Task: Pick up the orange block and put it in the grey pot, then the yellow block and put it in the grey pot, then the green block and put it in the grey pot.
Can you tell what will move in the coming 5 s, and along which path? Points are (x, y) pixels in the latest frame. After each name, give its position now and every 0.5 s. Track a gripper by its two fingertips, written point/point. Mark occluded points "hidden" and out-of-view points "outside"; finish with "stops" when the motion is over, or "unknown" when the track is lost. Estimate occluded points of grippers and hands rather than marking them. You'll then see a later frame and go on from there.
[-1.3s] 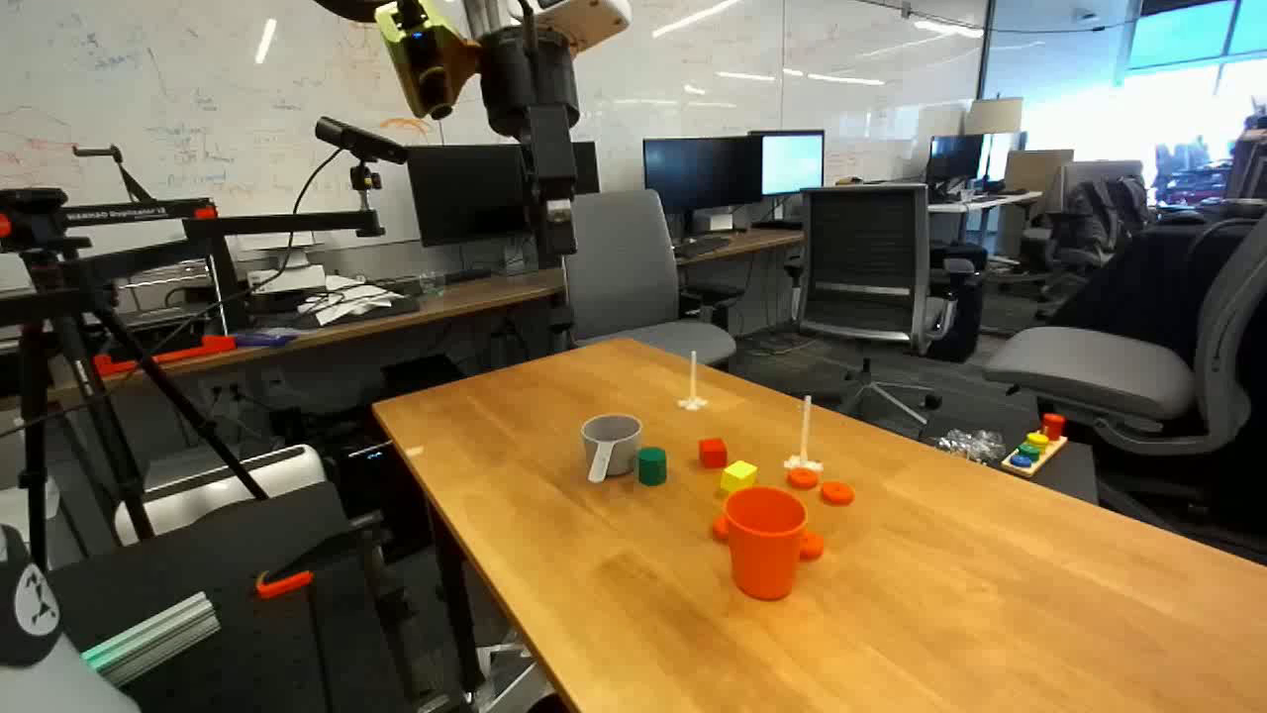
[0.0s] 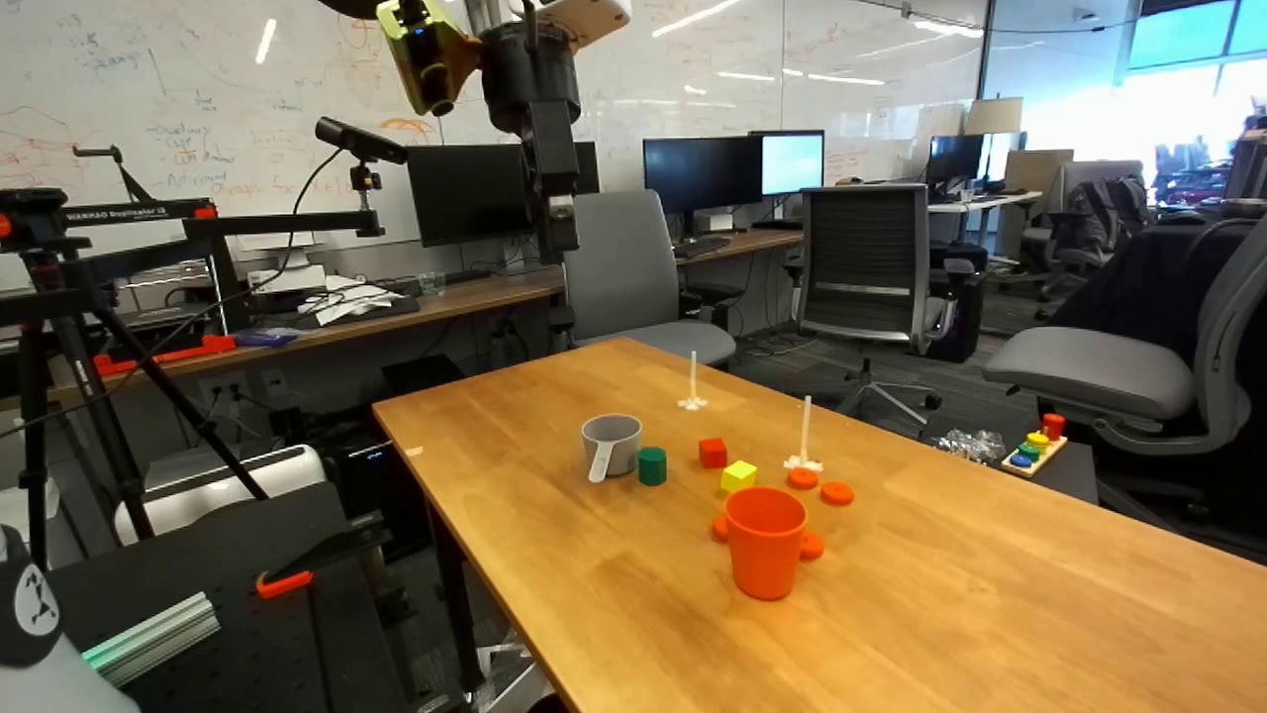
gripper: (569, 250)/(555, 263) (569, 250)/(555, 263) (569, 250)/(555, 263) (584, 238)/(569, 251) (666, 220)/(643, 229) (687, 318)/(668, 314) (692, 321)/(672, 319) (717, 384)/(696, 377) (727, 421)/(705, 412) (733, 448)/(701, 445) (770, 437)/(737, 437)

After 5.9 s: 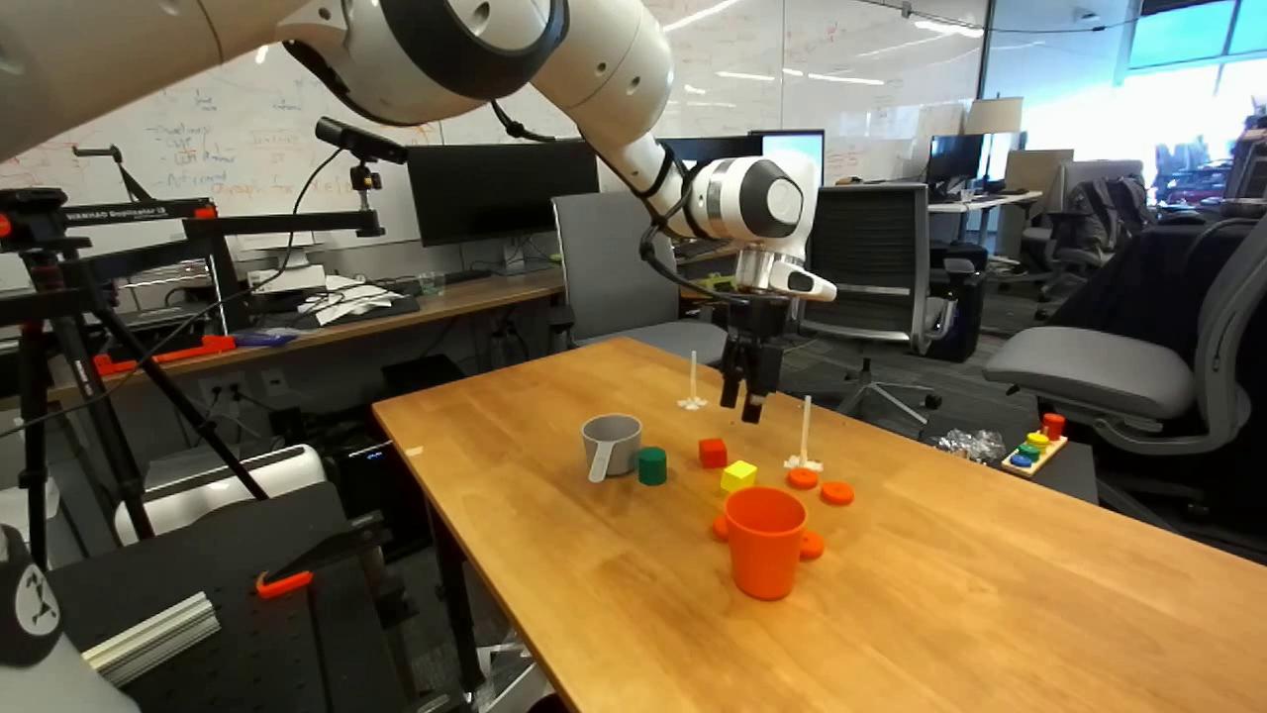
orange block: (713, 454) (713, 454) (713, 454) (714, 454) (720, 434) (718, 370) (659, 351) (613, 372) (597, 383) hidden hidden
gripper: (751, 423)/(729, 410) (738, 446)/(717, 431) (726, 453)/(705, 439) (722, 466)/(707, 455) (730, 463)/(721, 456) (727, 382)/(719, 376) (666, 362)/(658, 356) (614, 385)/(608, 379) (597, 395)/(592, 389) (612, 409)/(604, 400) (641, 405)/(622, 396)

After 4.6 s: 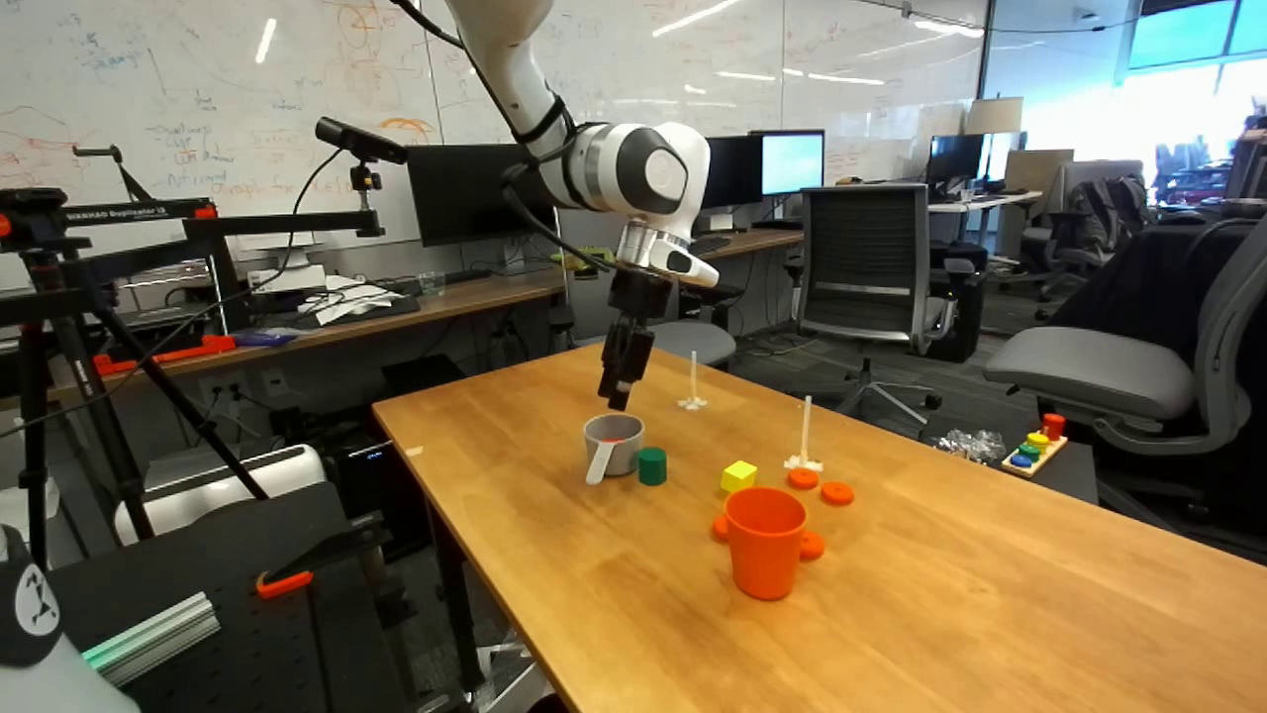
yellow block: (738, 477) (738, 477) (738, 477) (738, 477) (738, 477) (738, 477) (738, 477) (738, 477) (738, 477) (742, 446) (746, 414)
gripper: (617, 410)/(606, 399) (651, 404)/(629, 396) (714, 387)/(682, 388) (759, 392)/(723, 392) (778, 426)/(735, 423) (785, 451)/(741, 446) (772, 474)/(727, 465) (758, 477)/(715, 464) (752, 488)/(734, 480) (768, 483)/(753, 475) (759, 434)/(745, 426)

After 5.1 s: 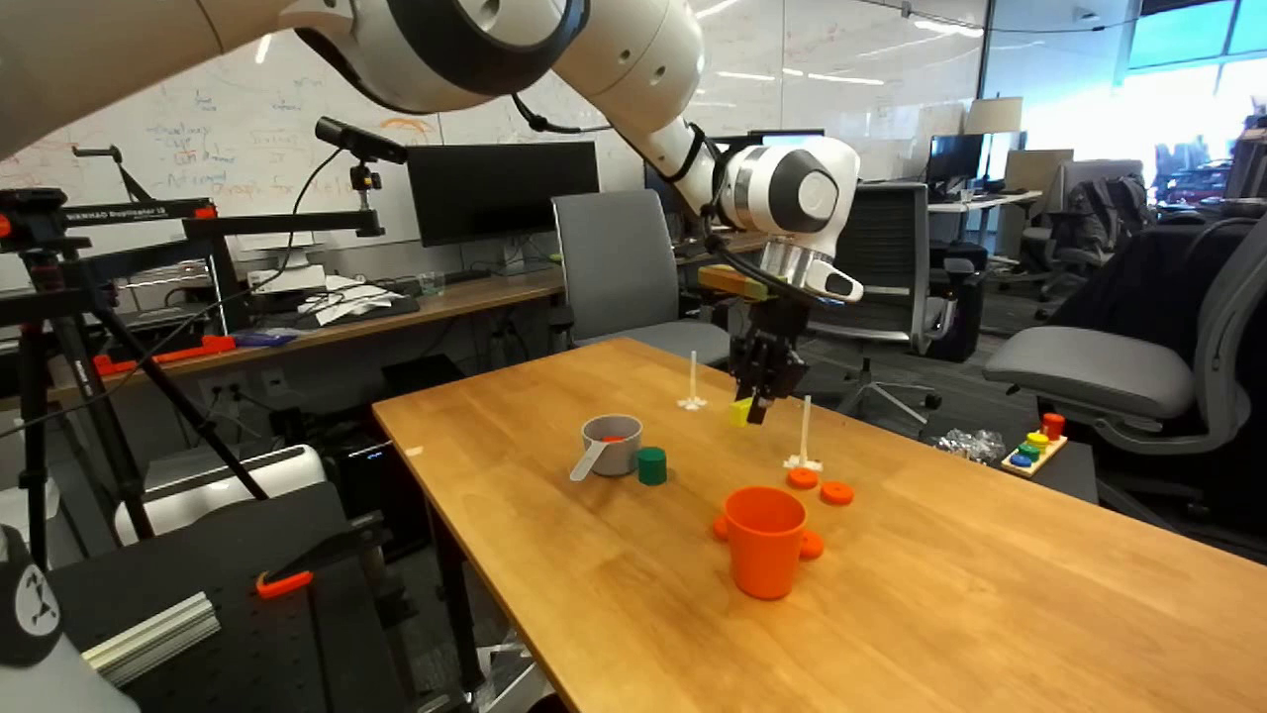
yellow block: (746, 410) (674, 392) (635, 390) (614, 395) (604, 400) hidden hidden hidden hidden hidden (626, 456)
gripper: (755, 425)/(742, 416) (690, 392)/(678, 385) (614, 411)/(603, 406) (603, 408)/(593, 403) (617, 414)/(607, 409) (631, 419)/(604, 406) (657, 417)/(624, 406) (659, 429)/(635, 413) (658, 424)/(643, 403) (653, 424)/(652, 395) (657, 410)/(673, 376)

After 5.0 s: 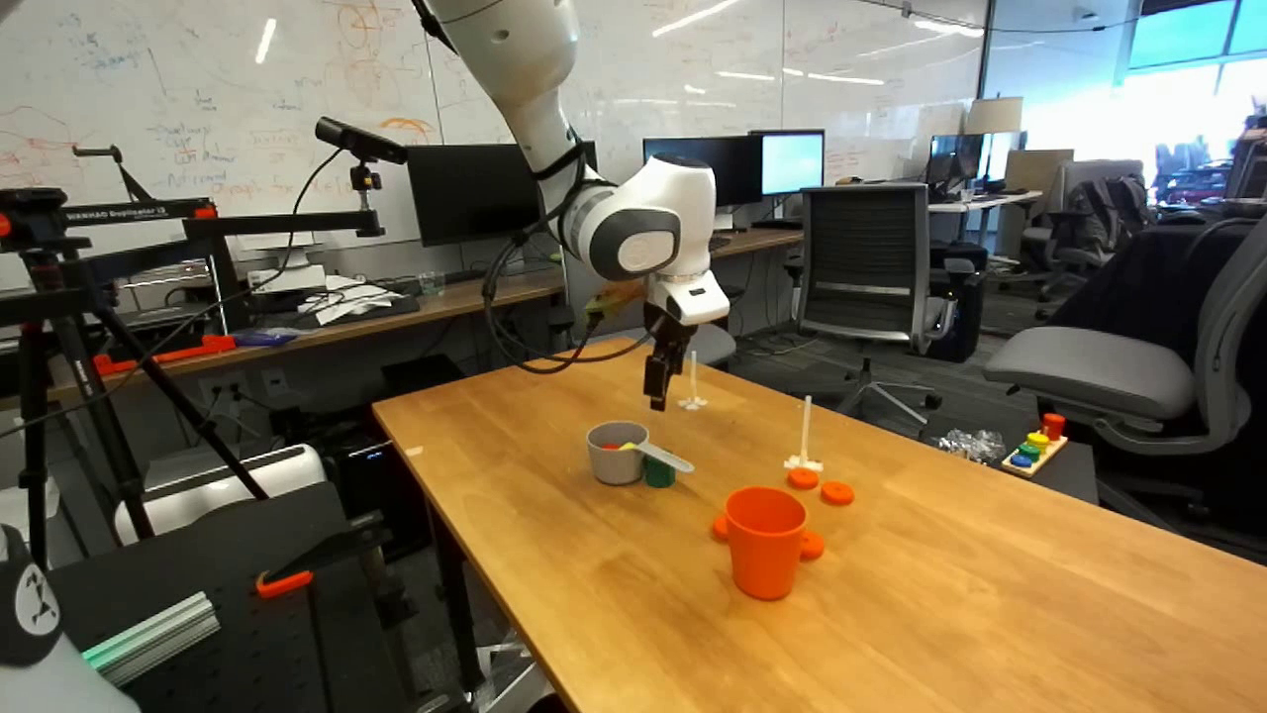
gripper: (657, 410)/(673, 376) (664, 364)/(688, 330) (649, 402)/(685, 371) (648, 385)/(689, 356) (625, 407)/(675, 380) (612, 431)/(668, 404) (632, 428)/(684, 394) (624, 433)/(680, 402) (622, 447)/(682, 420) (627, 465)/(685, 438) (643, 473)/(679, 455)

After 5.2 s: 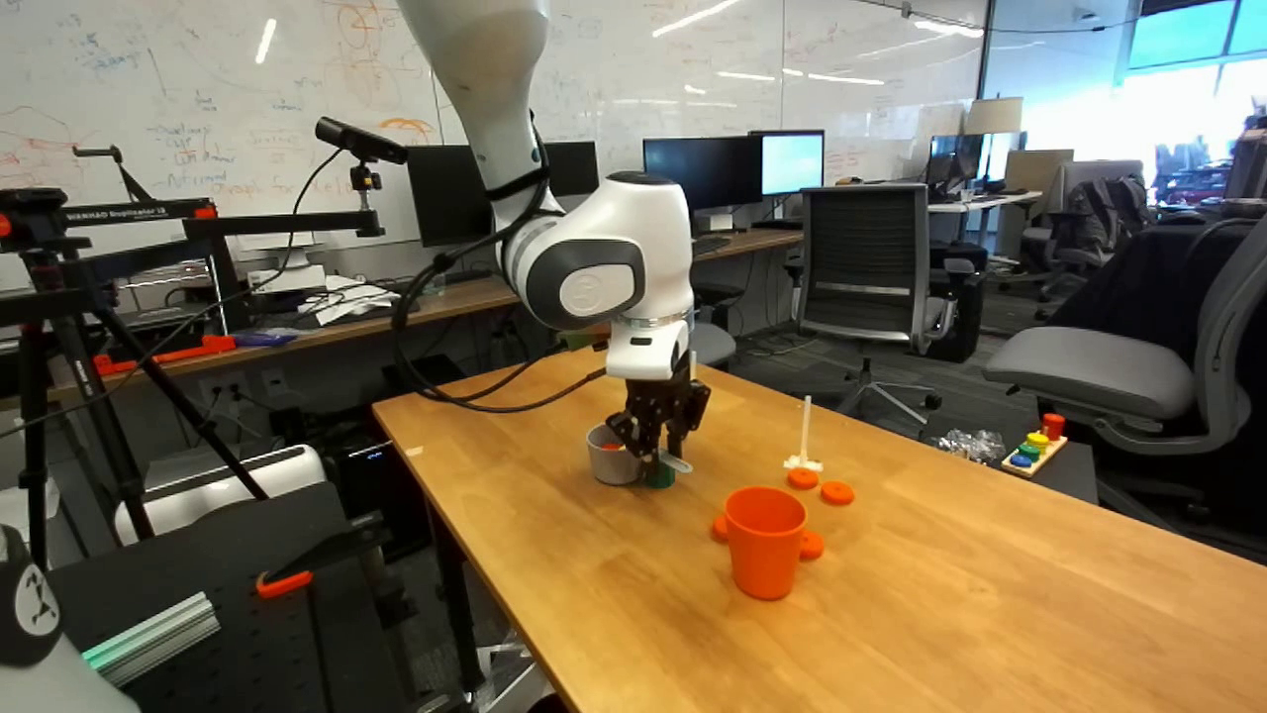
grey pot with handle: (622, 454) (616, 444) (610, 435) (605, 427) (601, 423) (597, 419) (601, 415) (607, 412) stops
gripper: (652, 471)/(674, 460) (656, 468)/(668, 461) (642, 460)/(654, 453) (632, 444)/(643, 437) (627, 436)/(637, 429) (628, 433)/(637, 426) (635, 425)/(643, 418) (646, 418)/(654, 410) (646, 422)/(665, 403) (639, 420)/(671, 389) (643, 399)/(676, 368)

